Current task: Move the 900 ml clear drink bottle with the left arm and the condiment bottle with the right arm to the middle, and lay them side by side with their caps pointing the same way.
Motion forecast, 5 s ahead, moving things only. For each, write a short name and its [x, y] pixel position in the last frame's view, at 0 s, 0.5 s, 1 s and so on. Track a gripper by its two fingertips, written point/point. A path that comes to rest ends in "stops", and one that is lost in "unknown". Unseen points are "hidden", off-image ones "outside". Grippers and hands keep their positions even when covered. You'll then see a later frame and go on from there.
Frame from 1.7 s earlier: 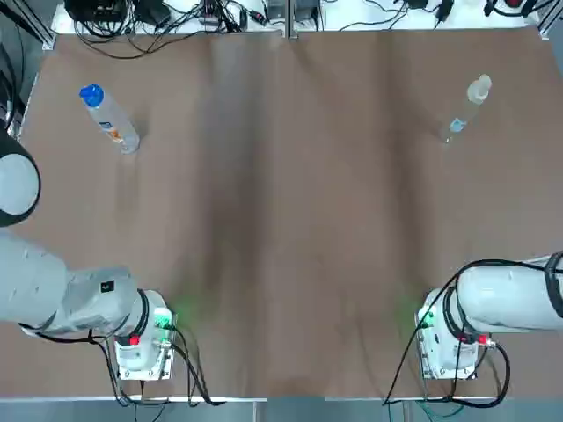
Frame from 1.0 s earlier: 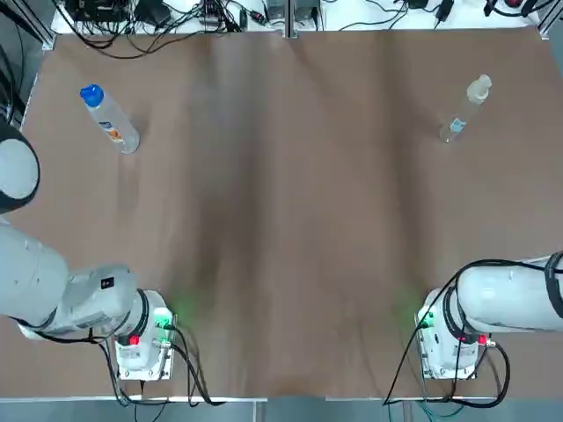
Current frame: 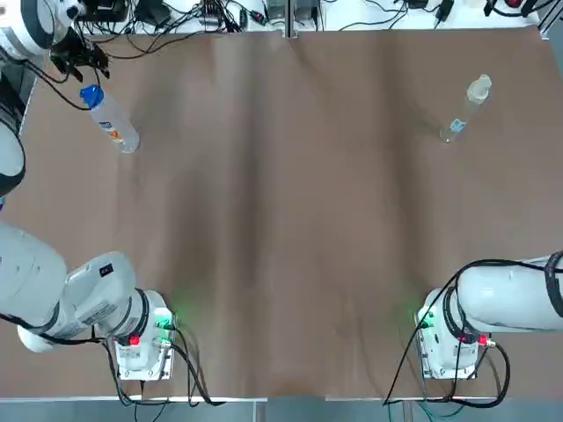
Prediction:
clear drink bottle with blue cap: [111, 120] [111, 120] [111, 120] [111, 120] [110, 120] [132, 116] [170, 107] [207, 99] [228, 101] [234, 104] [235, 104]
clear condiment bottle with white cap: [465, 110] [465, 110] [465, 110] [465, 110] [465, 110] [465, 110] [465, 110] [465, 110] [449, 110] [413, 101] [376, 97]
left gripper: [81, 81]/[108, 76] [79, 87]/[107, 83] [79, 93]/[106, 89] [80, 95]/[107, 92] [82, 94]/[106, 94] [106, 90]/[127, 87] [144, 83]/[164, 75] [182, 76]/[201, 64] [204, 84]/[216, 63] [214, 87]/[221, 66] [220, 87]/[225, 66]
right gripper: [486, 15]/[524, 15] [483, 34]/[516, 35] [480, 59]/[509, 60] [479, 82]/[506, 81] [476, 88]/[502, 86] [475, 90]/[497, 89] [476, 91]/[492, 92] [476, 92]/[487, 94] [459, 88]/[471, 90] [420, 76]/[431, 79] [380, 70]/[389, 75]

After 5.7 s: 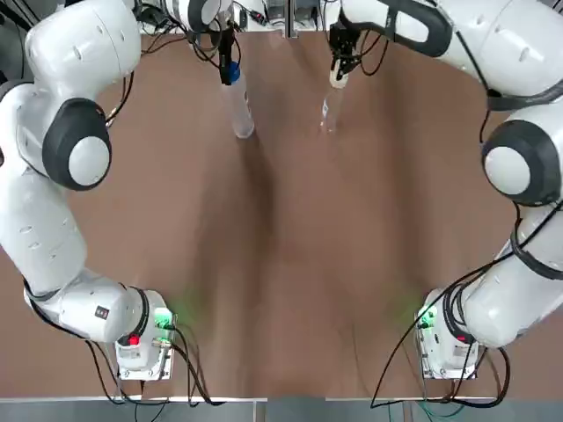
clear drink bottle with blue cap: [238, 101] [243, 101] [244, 102] [244, 108] stops
clear condiment bottle with white cap: [333, 100] [319, 107] [315, 114] [315, 117] stops
left gripper: [227, 84]/[230, 64] [231, 84]/[234, 64] [232, 85]/[235, 65] [231, 86]/[234, 66] [224, 82]/[228, 60] [197, 69]/[209, 42] [164, 55]/[189, 37] [190, 62]/[218, 53] [219, 69]/[246, 70] [226, 75]/[253, 79] [225, 79]/[252, 84]
right gripper: [333, 70]/[340, 79] [318, 78]/[323, 87] [312, 85]/[317, 94] [311, 87]/[316, 97] [311, 89]/[316, 99] [310, 92]/[315, 104] [311, 91]/[318, 106] [310, 85]/[324, 105] [311, 74]/[330, 92] [315, 63]/[340, 76] [313, 69]/[341, 69]

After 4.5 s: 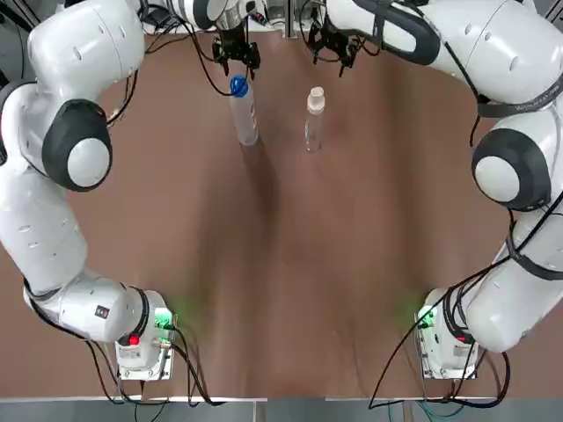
clear drink bottle with blue cap: [244, 111] [244, 111] [244, 111] [242, 107] [240, 104] [240, 98] [242, 93] stops
left gripper: [226, 75]/[253, 79] [225, 79]/[252, 84] [226, 84]/[252, 89] [225, 82]/[248, 82] [224, 80]/[245, 75] [227, 78]/[242, 65] [231, 77]/[239, 57] [235, 77]/[240, 57] [235, 77]/[239, 56] [233, 76]/[238, 55] outside
right gripper: [315, 63]/[340, 76] [313, 69]/[341, 69] [309, 90]/[333, 74] [314, 96]/[327, 78] [319, 103]/[321, 82] [321, 104]/[318, 83] [322, 104]/[317, 83] [320, 108]/[317, 87] [317, 108]/[316, 90] stops

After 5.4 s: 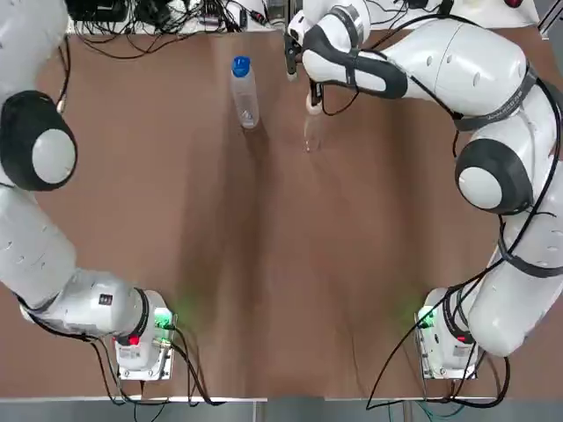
clear condiment bottle with white cap: [313, 120] [312, 110] [309, 100] [304, 98] stops
right gripper: [314, 105]/[315, 91] [312, 92]/[317, 80] [308, 81]/[317, 71] [303, 77]/[314, 68] [300, 78]/[311, 68] [299, 79]/[311, 68] [298, 79]/[313, 69] [306, 60]/[328, 50] [323, 30]/[351, 19] outside outside

